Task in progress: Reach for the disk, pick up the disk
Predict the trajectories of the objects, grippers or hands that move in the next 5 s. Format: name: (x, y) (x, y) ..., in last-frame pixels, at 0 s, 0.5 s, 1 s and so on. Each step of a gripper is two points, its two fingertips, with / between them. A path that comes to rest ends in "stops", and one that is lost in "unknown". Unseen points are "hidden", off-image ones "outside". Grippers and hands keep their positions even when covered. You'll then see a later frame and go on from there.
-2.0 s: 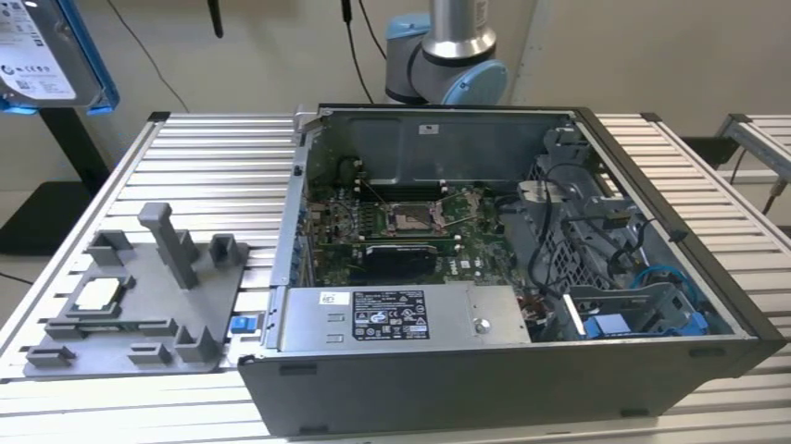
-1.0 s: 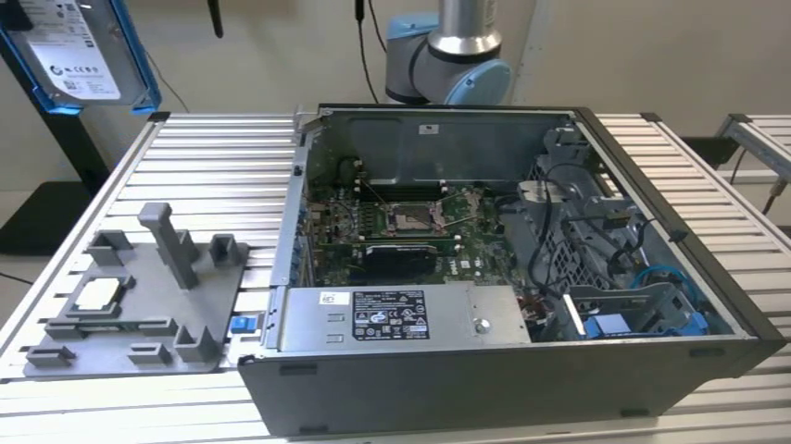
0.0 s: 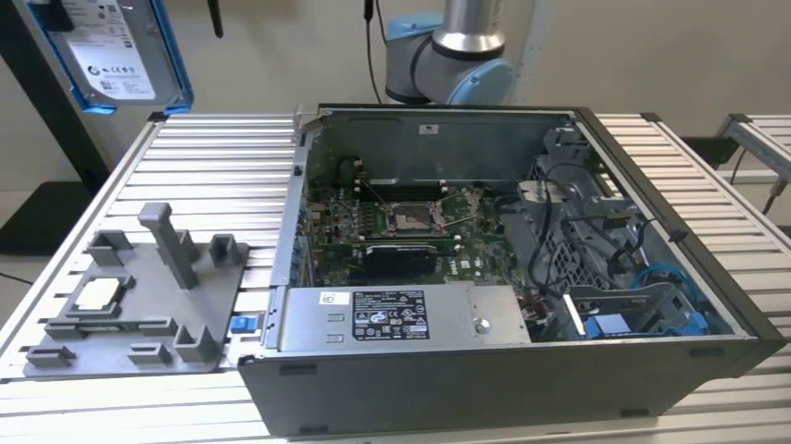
hard disk in blue caddy: (110, 52) (126, 52) (141, 52) (158, 52) (173, 52) (187, 52) (199, 52) (211, 52) (224, 52) (237, 52) (251, 52)
gripper: (67, 21)/(67, 21) (86, 21)/(86, 21) (103, 22)/(103, 22) (120, 22)/(120, 22) (136, 22)/(136, 22) (151, 22)/(151, 22) (165, 23)/(165, 23) (178, 23)/(178, 23) (190, 23)/(190, 23) (205, 23)/(205, 23) (222, 24)/(222, 24)

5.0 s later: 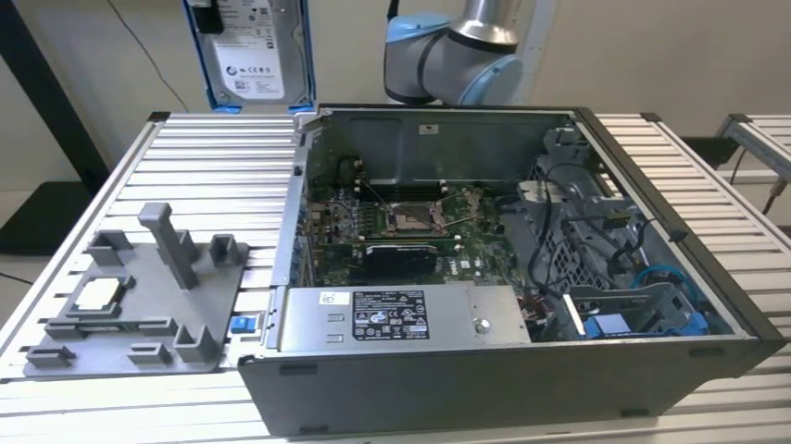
hard disk in blue caddy: (251, 52) (269, 52) (285, 52) (302, 52) (319, 52) (337, 52) (355, 52) (373, 52) (391, 52) (408, 52) (425, 52)
gripper: (222, 24)/(222, 24) (238, 24)/(238, 24) (255, 24)/(255, 24) (271, 24)/(271, 24) (288, 24)/(288, 24) (306, 25)/(306, 25) (327, 25)/(327, 25) (347, 25)/(347, 25) (365, 26)/(365, 26) (383, 26)/(383, 26) (400, 26)/(400, 26)

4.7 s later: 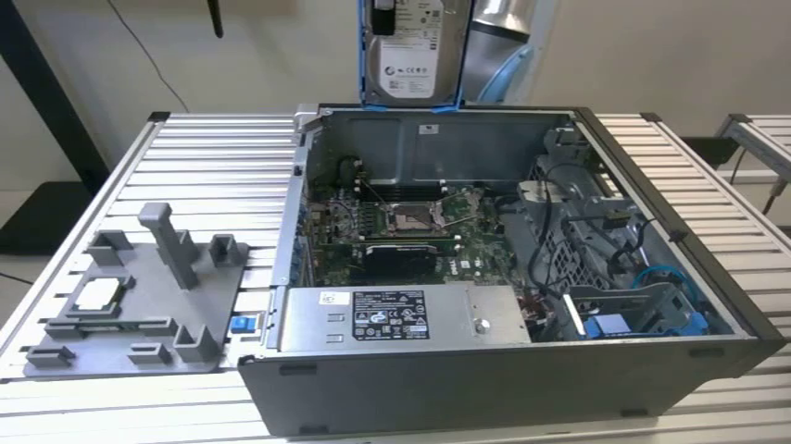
hard disk in blue caddy: (415, 52) (432, 51) (448, 51) (464, 51) (481, 51) (499, 51) (516, 51) (533, 51) (546, 51) (551, 51) (557, 51)
gripper: (389, 26)/(389, 26) (406, 26)/(406, 26) (422, 26)/(422, 26) (439, 27)/(439, 27) (456, 27)/(456, 27) (476, 27)/(476, 27) (496, 27)/(496, 27) (514, 28)/(514, 28) (528, 28)/(528, 28) (539, 28)/(539, 28) (540, 28)/(540, 28)

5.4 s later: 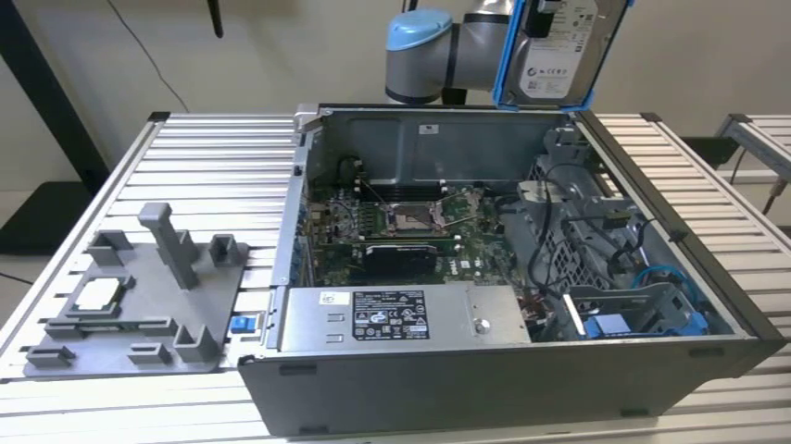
hard disk in blue caddy: (561, 51) (563, 51) (568, 50) (580, 49) (586, 49) (588, 49) (588, 49) (590, 51) stops
gripper: (540, 28)/(540, 28) (540, 28)/(540, 28) (545, 28)/(545, 28) (558, 29)/(558, 29) (569, 29)/(569, 29) (569, 29)/(569, 29) (569, 29)/(569, 29) (571, 30)/(571, 30) stops

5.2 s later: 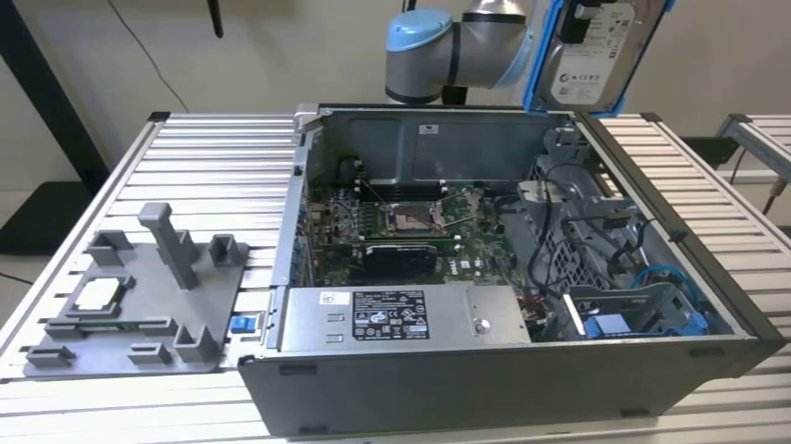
hard disk in blue caddy: (595, 53) (595, 53) (596, 53) (599, 55) (602, 56) (607, 59) (612, 60) (616, 62) (622, 64) (629, 67) (636, 70)
gripper: (575, 34)/(575, 34) (575, 34)/(575, 34) (575, 34)/(575, 34) (577, 37)/(577, 37) (581, 40)/(581, 40) (584, 43)/(584, 43) (588, 46)/(588, 46) (592, 49)/(592, 49) (596, 52)/(596, 52) (600, 56)/(600, 56) (607, 62)/(607, 62)

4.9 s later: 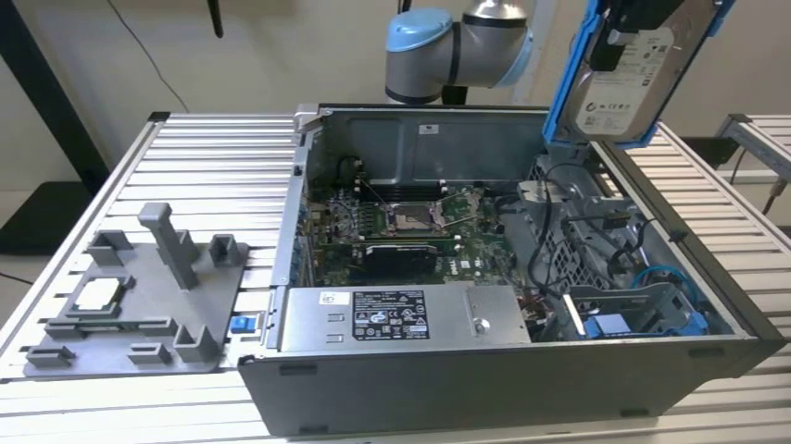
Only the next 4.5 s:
hard disk in blue caddy: (634, 69) (642, 72) (649, 76) (656, 81) (662, 86) (667, 89) (675, 96) (682, 103) (691, 112) (705, 127)
gripper: (606, 61)/(606, 61) (612, 67)/(612, 67) (619, 73)/(619, 73) (625, 79)/(625, 79) (630, 84)/(630, 84) (634, 89)/(634, 89) (639, 97)/(639, 97) (646, 105)/(646, 105) (658, 116)/(658, 116) (672, 129)/(672, 129)

